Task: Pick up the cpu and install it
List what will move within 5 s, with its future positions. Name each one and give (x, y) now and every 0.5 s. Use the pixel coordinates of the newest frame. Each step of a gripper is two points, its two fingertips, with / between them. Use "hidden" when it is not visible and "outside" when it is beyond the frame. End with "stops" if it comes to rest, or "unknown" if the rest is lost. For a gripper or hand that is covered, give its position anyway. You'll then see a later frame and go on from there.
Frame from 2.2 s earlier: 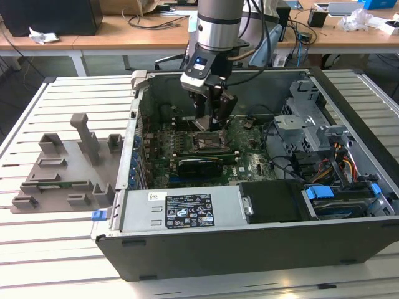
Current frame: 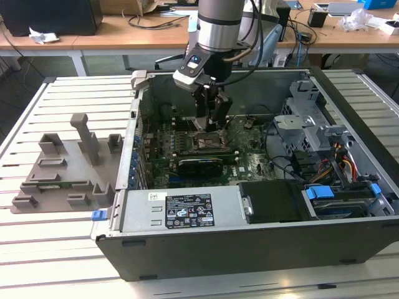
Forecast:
gripper: (209, 133)/(201, 121) (208, 133)/(201, 121) (206, 133)/(202, 121) (205, 133)/(202, 121) (205, 133)/(202, 121) (211, 133)/(208, 121) stops

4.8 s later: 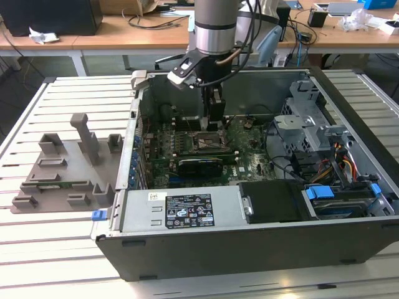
silver square CPU: (210, 123) (210, 127) (209, 131) (208, 136) stops
gripper: (212, 132)/(209, 121) (211, 135)/(208, 124) (210, 139)/(208, 128) (209, 144)/(208, 132) (209, 147)/(207, 136) (209, 148)/(207, 137) (209, 148)/(207, 137) (209, 149)/(207, 137) (209, 149)/(207, 136) (209, 147)/(207, 133) (209, 141)/(207, 131)

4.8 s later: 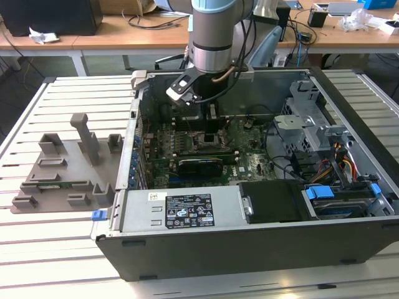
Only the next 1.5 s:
gripper: (209, 143)/(207, 132) (209, 134)/(208, 131) (209, 124)/(209, 124) (209, 116)/(209, 115)

